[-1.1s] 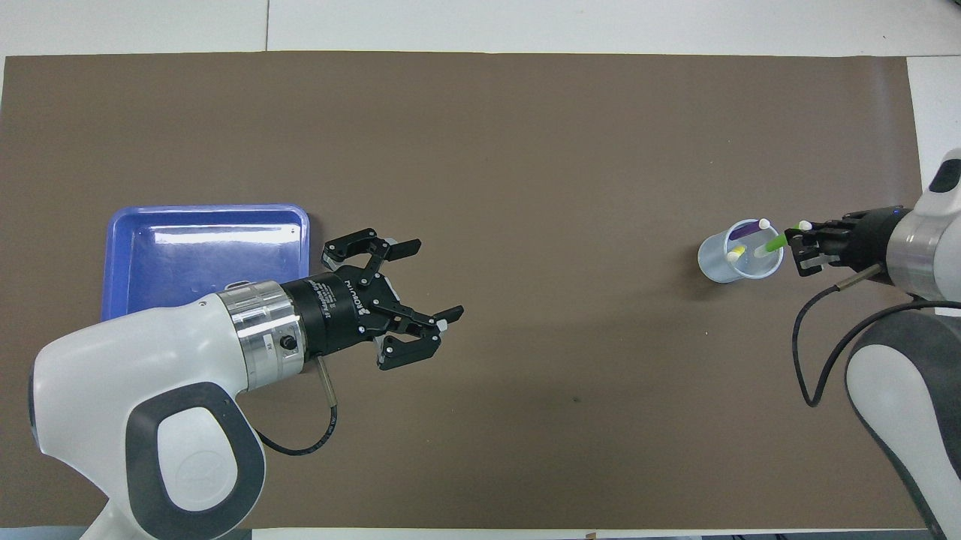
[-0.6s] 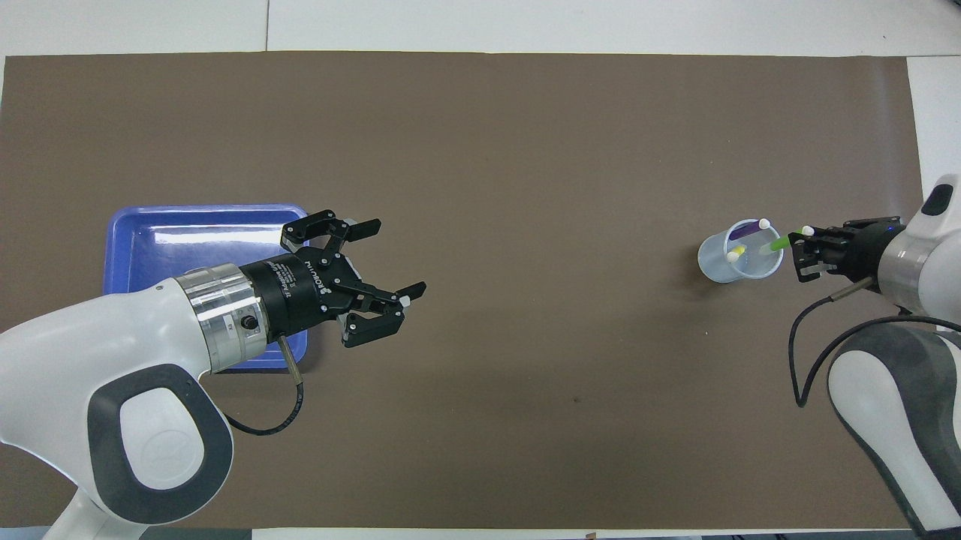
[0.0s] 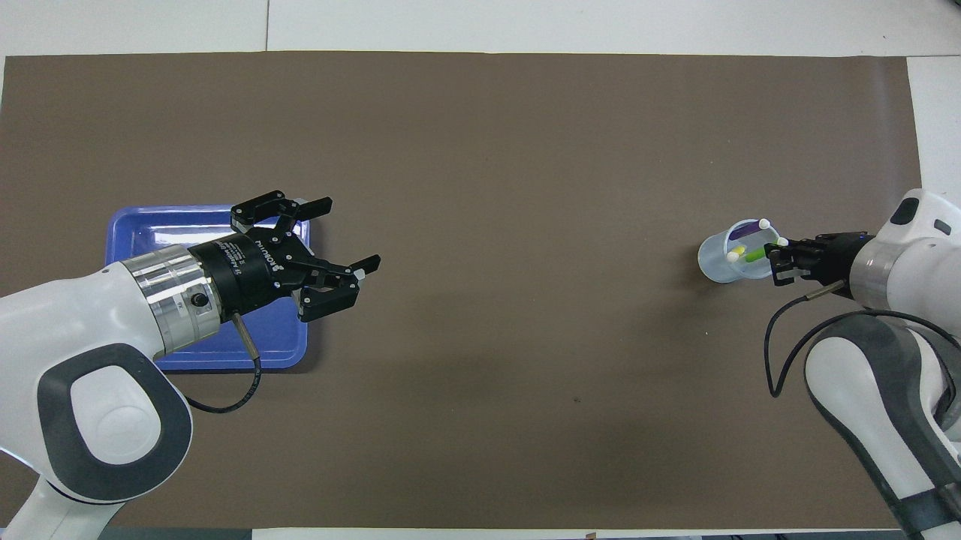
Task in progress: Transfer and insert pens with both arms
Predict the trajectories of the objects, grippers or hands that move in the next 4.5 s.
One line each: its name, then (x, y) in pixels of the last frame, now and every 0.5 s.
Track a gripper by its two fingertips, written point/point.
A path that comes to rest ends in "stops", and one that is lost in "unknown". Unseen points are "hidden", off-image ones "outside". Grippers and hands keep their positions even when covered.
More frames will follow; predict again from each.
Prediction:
robot's left gripper: (329, 203)/(374, 256) (307, 190)/(344, 249) (262, 183)/(274, 254) (182, 218)/(145, 282) (136, 259)/(59, 288) (140, 281)/(62, 288) (144, 271)/(64, 271) (133, 271)/(51, 268) (124, 271)/(40, 269) (121, 272)/(36, 269)
robot's right gripper: (776, 248)/(765, 252) (782, 249)/(753, 257) (819, 226)/(761, 243) (900, 217)/(827, 226) (942, 223)/(858, 224) (933, 243)/(847, 241) (930, 244)/(844, 242) (918, 244)/(834, 242) stops

